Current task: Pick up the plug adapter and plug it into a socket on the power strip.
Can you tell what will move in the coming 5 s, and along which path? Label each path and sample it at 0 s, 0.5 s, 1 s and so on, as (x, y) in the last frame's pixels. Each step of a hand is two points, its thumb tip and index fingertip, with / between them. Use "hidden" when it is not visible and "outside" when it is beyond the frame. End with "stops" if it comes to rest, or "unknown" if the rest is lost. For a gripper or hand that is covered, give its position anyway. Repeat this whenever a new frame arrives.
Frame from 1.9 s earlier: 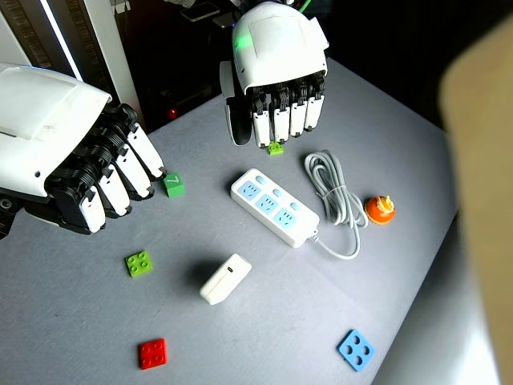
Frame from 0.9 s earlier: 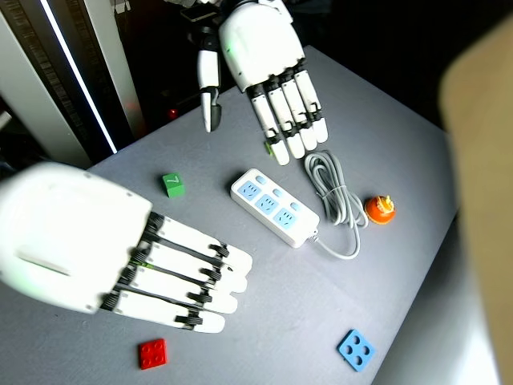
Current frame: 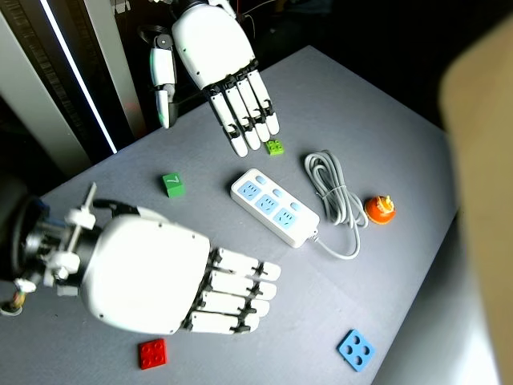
white plug adapter: hidden (225, 279) (225, 279) (225, 279) (225, 279) (224, 278) (221, 272) hidden hidden hidden (252, 230)
left robot hand: (196, 250)/(281, 274) (207, 258)/(282, 286) (209, 260)/(281, 287) (212, 259)/(281, 284) (213, 258)/(281, 282) (212, 260)/(276, 281) (207, 261)/(254, 275) (211, 246)/(258, 260) (214, 232)/(262, 245) (219, 209)/(264, 222) (233, 213)/(276, 217)
right robot hand: (166, 128)/(243, 156) (165, 133)/(235, 159) (156, 140)/(225, 166) (154, 150)/(223, 175) (155, 157)/(221, 183) (156, 166)/(221, 192) (164, 168)/(228, 194) (168, 168)/(231, 195) (172, 168)/(234, 196) stops

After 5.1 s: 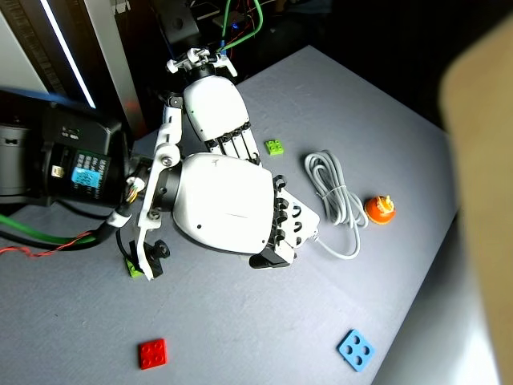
white plug adapter: (252, 230) hidden (252, 222) (272, 206) (282, 213) (290, 217) stops
left robot hand: (236, 215)/(279, 217) (234, 202)/(273, 208) (243, 207)/(283, 218) (260, 197)/(297, 206) (270, 202)/(307, 210) (277, 205)/(312, 214) (278, 205)/(313, 214) (277, 205)/(312, 213) (277, 204)/(311, 213) stops

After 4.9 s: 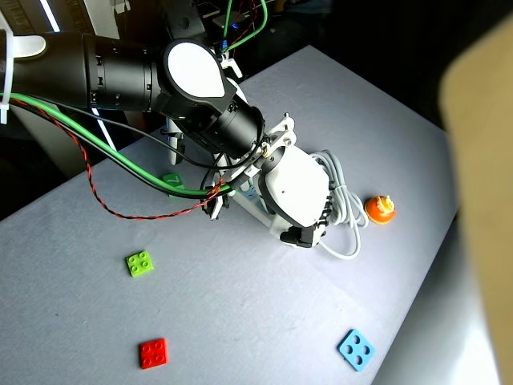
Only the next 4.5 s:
left robot hand: (274, 205)/(308, 213) (273, 205)/(307, 213) (272, 205)/(307, 213) (274, 203)/(313, 214) (280, 201)/(332, 215) (286, 198)/(350, 216) (261, 197)/(340, 229) (167, 186)/(228, 238) (148, 197)/(197, 230) (148, 194)/(175, 216)
right robot hand: (174, 164)/(231, 193) (174, 164)/(231, 193) (174, 163)/(231, 193) (176, 163)/(233, 193) (181, 162)/(239, 191) (185, 162)/(245, 189) (190, 156)/(252, 183) (197, 159)/(258, 184) (233, 158)/(271, 162) (261, 155)/(284, 150)

